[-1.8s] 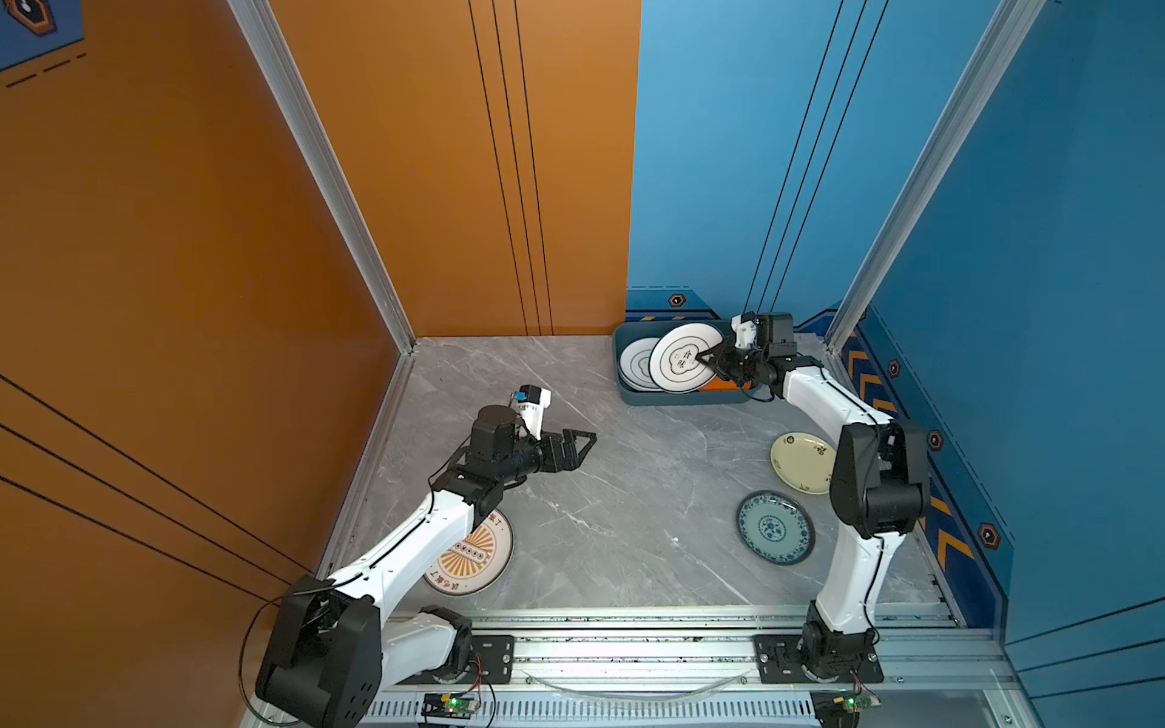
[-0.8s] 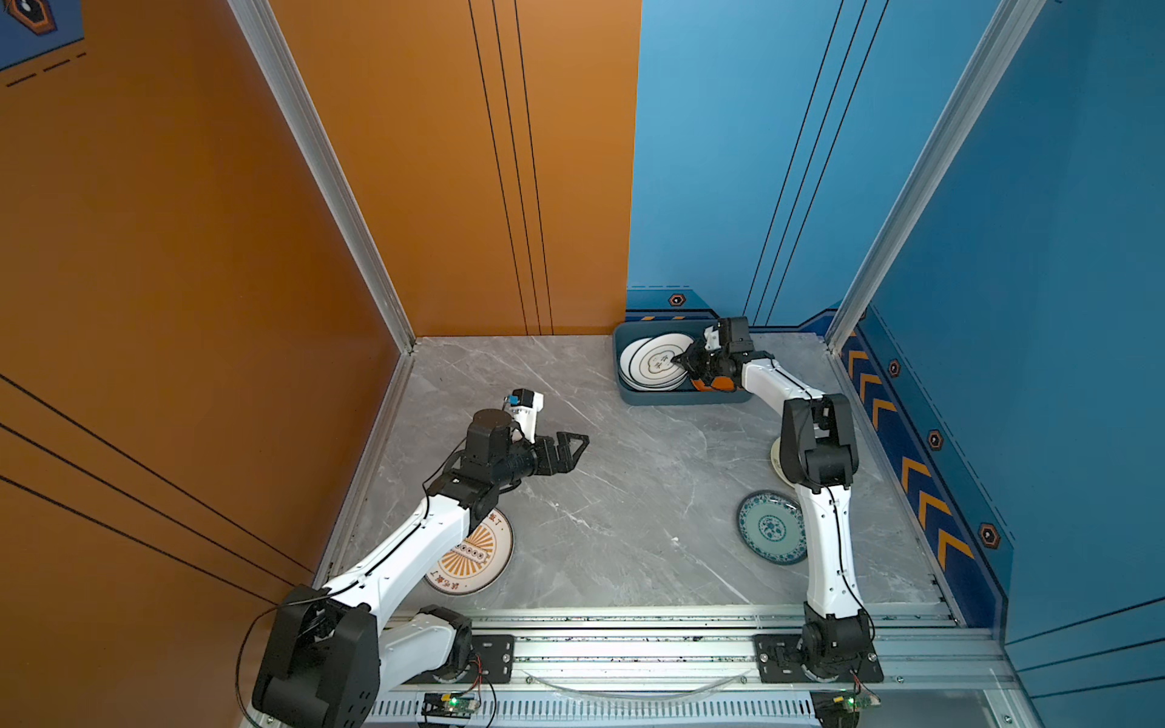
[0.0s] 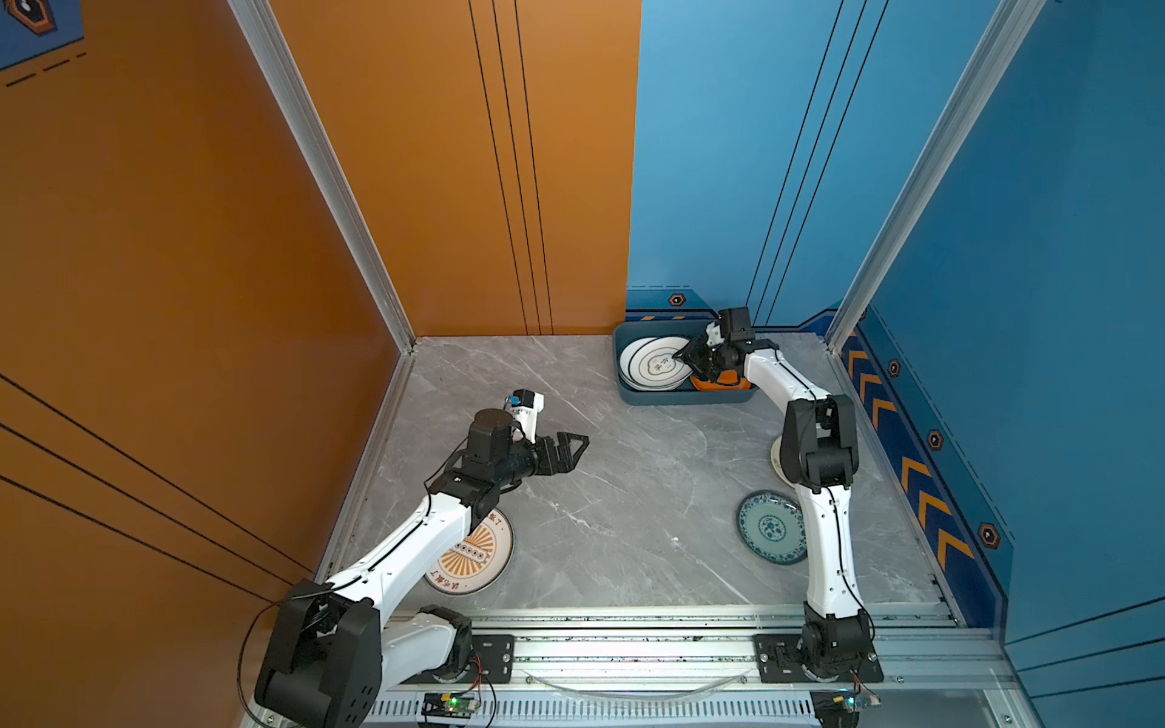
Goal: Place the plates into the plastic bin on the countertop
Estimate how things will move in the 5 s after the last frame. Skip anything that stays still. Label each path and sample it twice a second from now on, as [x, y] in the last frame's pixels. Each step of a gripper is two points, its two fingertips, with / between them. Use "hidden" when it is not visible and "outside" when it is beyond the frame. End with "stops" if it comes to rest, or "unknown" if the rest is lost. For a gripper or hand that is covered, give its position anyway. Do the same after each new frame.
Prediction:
robot's left gripper: [553, 442]/[587, 441] [553, 442]/[587, 441] [553, 442]/[586, 441] [553, 442]/[586, 440] [553, 442]/[586, 440] [543, 444]/[578, 441] [473, 437]/[508, 418] [456, 447]/[489, 423] stops
robot's right gripper: [674, 356]/[684, 366] [679, 366]/[690, 375] [673, 360]/[685, 369] [670, 364]/[683, 373] [678, 366]/[694, 372] [686, 376]/[703, 381] [616, 437]/[632, 439] [545, 511]/[561, 513] [520, 526]/[535, 528] [499, 531]/[513, 534] [504, 536]/[507, 536]

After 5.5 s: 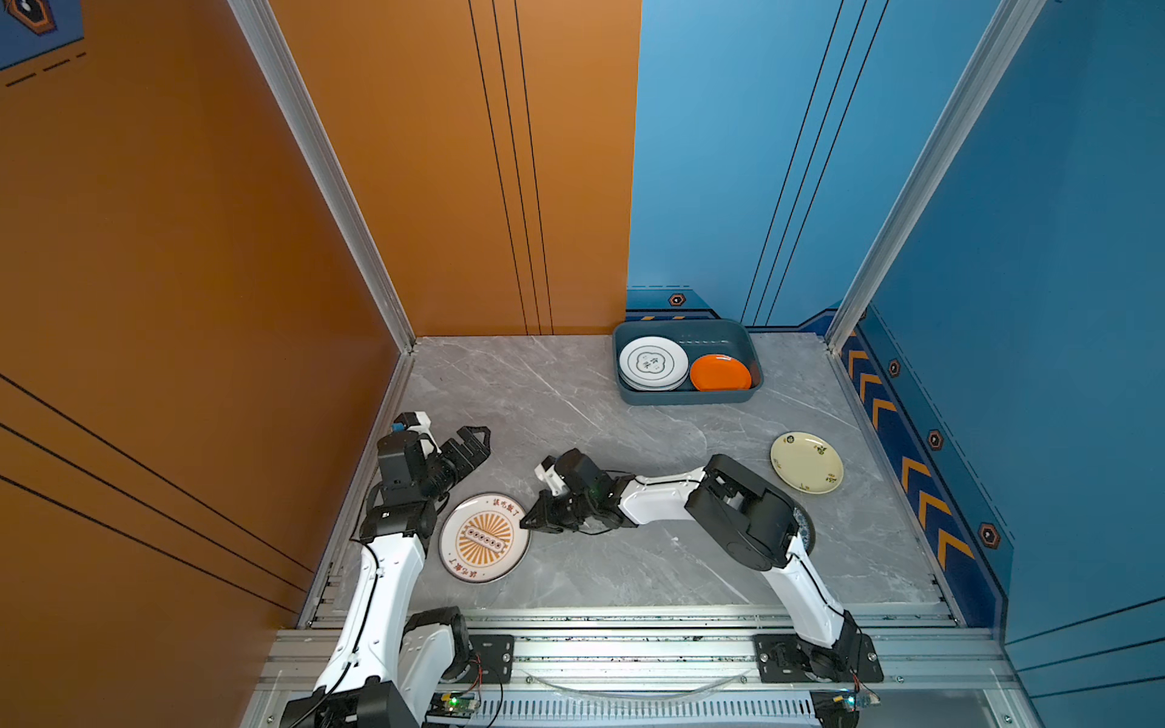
white plate with orange sunburst: [484, 537] [568, 471] [581, 458] [591, 447] [602, 444] [615, 445] [612, 442] [628, 434] [662, 381] [672, 356] [666, 356]
robot's left gripper: [457, 457]/[487, 431] [491, 464]/[519, 441] [545, 460]/[570, 446] [562, 448]/[570, 443] [575, 439]/[576, 437] [592, 440]/[593, 439] [588, 439]/[591, 436] [583, 444]/[608, 434] [557, 439]/[591, 436] [537, 455]/[573, 448] [539, 464]/[575, 456]
robot's right gripper: [524, 525]/[524, 525] [603, 472]/[603, 473] [619, 453]/[620, 454] [626, 450]/[626, 451] [634, 447]/[634, 447] [622, 444]/[629, 450] [622, 441]/[624, 444] [636, 434]/[639, 435] [685, 354]/[688, 356] stops

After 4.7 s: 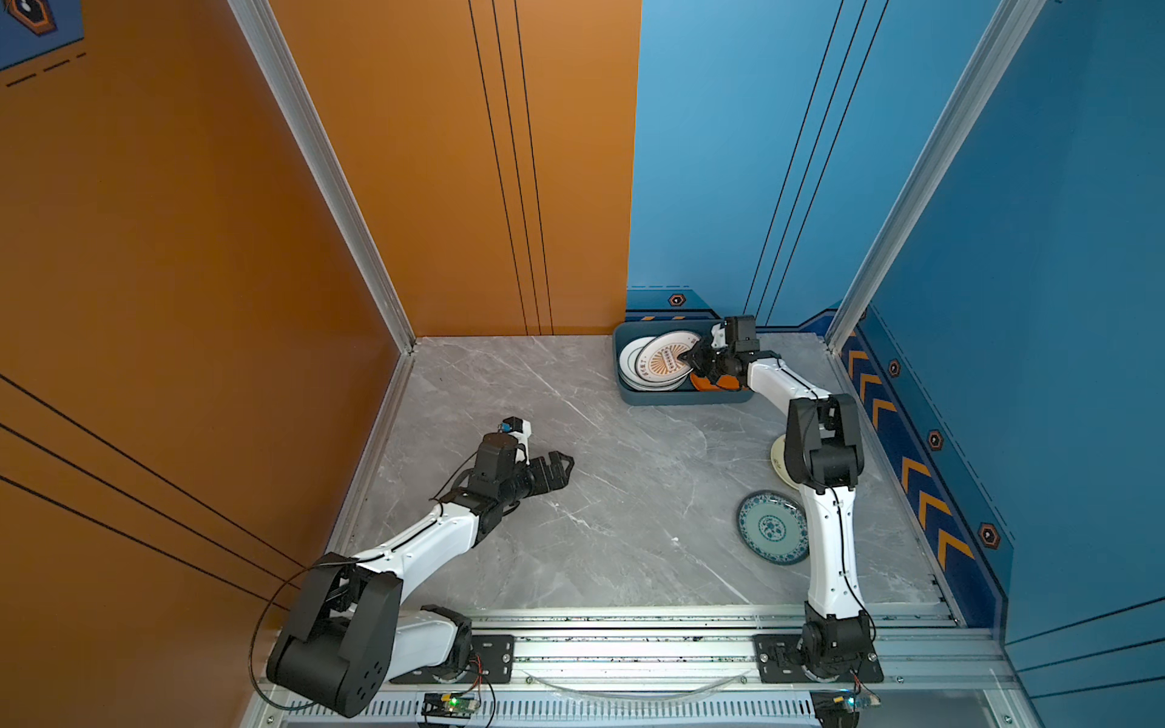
robot's left gripper: [538, 470]/[573, 461] [541, 463]/[576, 456] [543, 463]/[578, 458] [543, 464]/[578, 459] [543, 463]/[579, 458] [545, 463]/[581, 459] [552, 467]/[589, 465] [626, 468]/[662, 475] [713, 496]/[747, 501] [732, 503]/[757, 504] [742, 510]/[756, 512]
robot's right gripper: [680, 357]/[682, 359] [676, 352]/[680, 359] [666, 348]/[675, 357] [669, 361]/[680, 370] [671, 365]/[683, 373] [677, 370]/[691, 377] [689, 362]/[704, 369] [761, 390]/[779, 399] [784, 424]/[802, 435] stops

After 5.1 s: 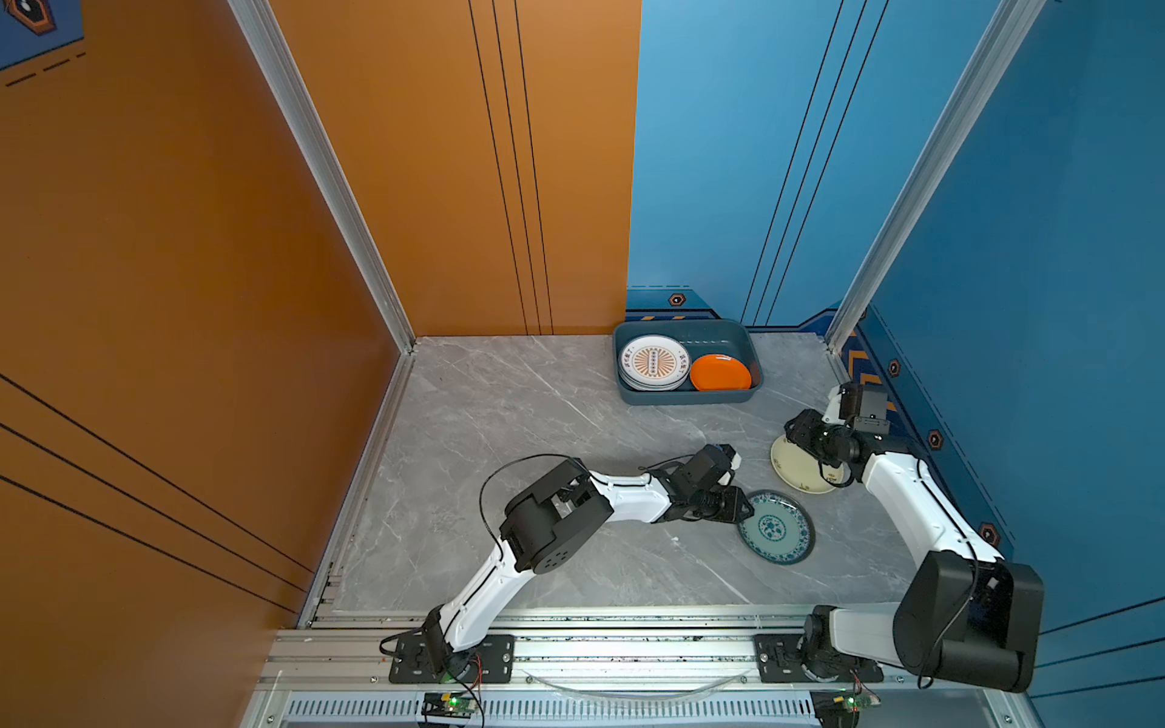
teal patterned plate: [775, 528] [777, 532] [746, 526] [697, 494] [654, 460] [644, 451] [635, 447] [639, 436] [691, 379] [732, 359] [730, 366]
robot's left gripper: [744, 512]/[755, 514] [746, 515]/[749, 516] [731, 513]/[734, 513] [658, 470]/[660, 470] [619, 445]/[621, 445] [611, 439]/[613, 439] [605, 437]/[606, 437] [594, 437]/[615, 434] [573, 438]/[608, 434] [551, 449]/[586, 442] [546, 450]/[581, 443]
robot's right gripper: [786, 426]/[804, 438] [785, 427]/[802, 439] [783, 428]/[800, 440] [750, 422]/[765, 433] [689, 427]/[702, 435] [661, 442]/[668, 446] [651, 447]/[652, 448] [653, 437]/[655, 438] [708, 378]/[710, 380] [745, 359]/[749, 361] [740, 366]/[743, 367]

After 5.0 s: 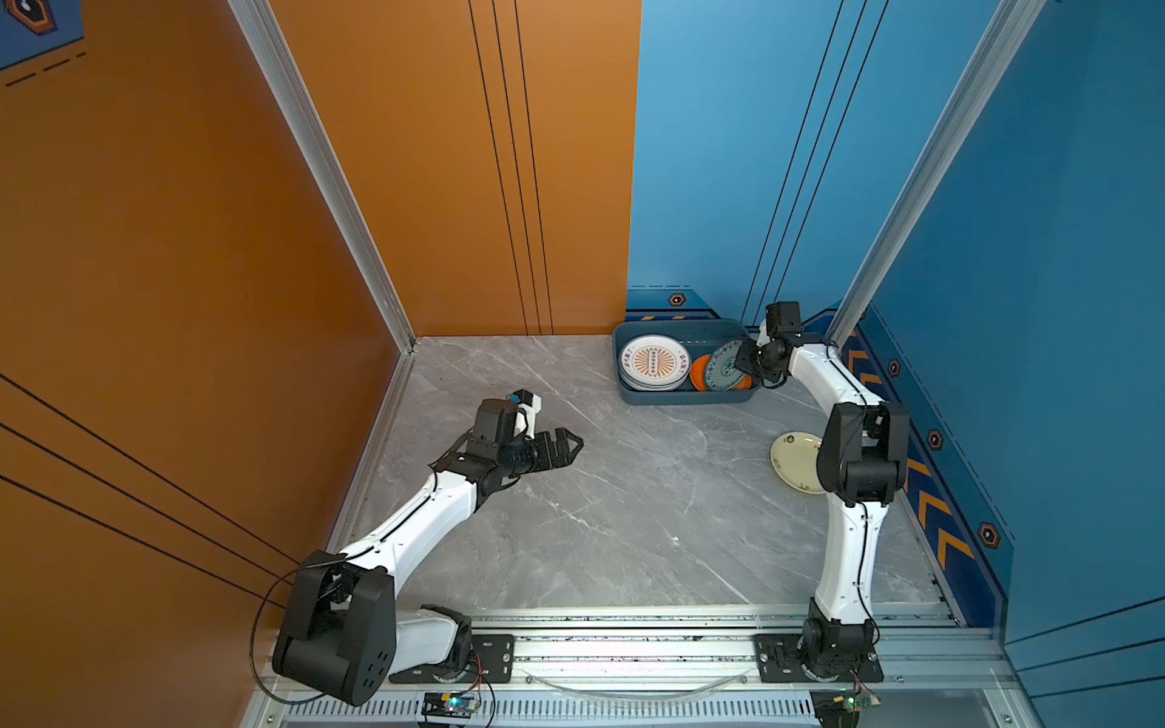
robot's left gripper: [546, 451]/[581, 443] [547, 450]/[581, 442] [548, 449]/[582, 441] [548, 449]/[582, 441] [550, 450]/[584, 442] [605, 464]/[639, 462] [687, 467]/[720, 465] [690, 467]/[720, 461] [689, 465]/[718, 460] [681, 466]/[710, 460] [677, 468]/[707, 461]
robot's right gripper: [740, 365]/[743, 367] [739, 368]/[748, 373] [738, 372]/[751, 380] [743, 372]/[758, 380] [762, 380]/[779, 388] [804, 443]/[823, 455] [833, 471]/[850, 488] [828, 485]/[841, 503] [823, 484]/[833, 500] [823, 483]/[826, 488] [821, 476]/[822, 478]

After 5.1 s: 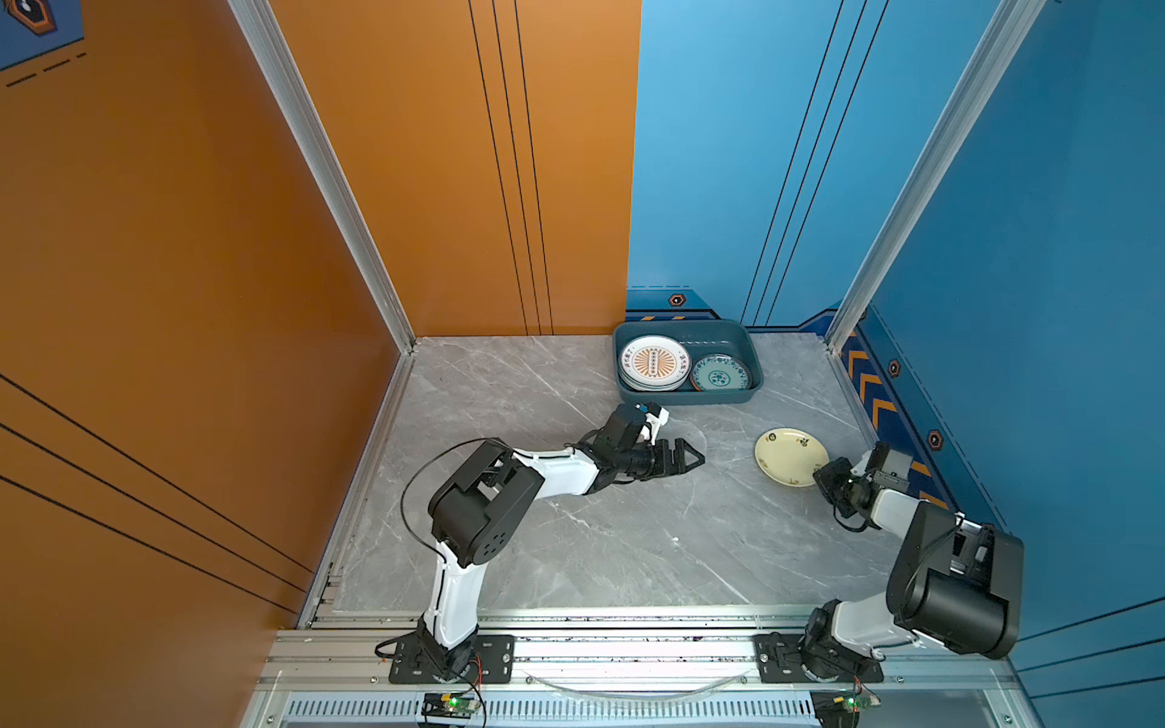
cream plate: [792, 457] [734, 457] [687, 458] [668, 458] [663, 457] [665, 457] [665, 454] [688, 429] [731, 374] stops
robot's left gripper: [674, 466]/[703, 459] [646, 467]/[674, 458] [640, 469]/[668, 461] [641, 462]/[646, 460] [640, 460]/[642, 459] [642, 459]/[644, 458] [637, 463]/[651, 457] [627, 458]/[654, 451] [588, 446]/[622, 447] [548, 457]/[583, 453] [543, 455]/[578, 451]
robot's right gripper: [816, 476]/[817, 478] [758, 470]/[759, 472] [713, 460]/[714, 461] [692, 460]/[693, 461] [679, 456]/[685, 460] [670, 450]/[672, 452] [669, 453]/[670, 454] [693, 421]/[695, 422] [746, 369]/[749, 371] [740, 362]/[743, 365] [737, 366]/[739, 368]

